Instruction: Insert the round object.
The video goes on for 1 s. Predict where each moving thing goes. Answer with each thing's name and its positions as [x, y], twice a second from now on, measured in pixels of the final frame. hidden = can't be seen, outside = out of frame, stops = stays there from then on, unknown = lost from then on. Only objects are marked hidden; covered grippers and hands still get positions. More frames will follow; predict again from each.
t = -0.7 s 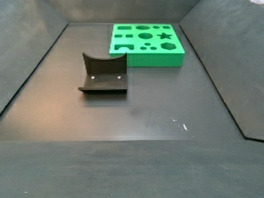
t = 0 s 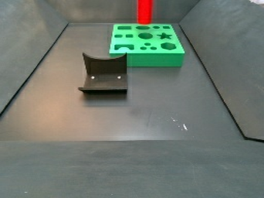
red cylinder peg: [145, 11] [147, 17] [146, 19]

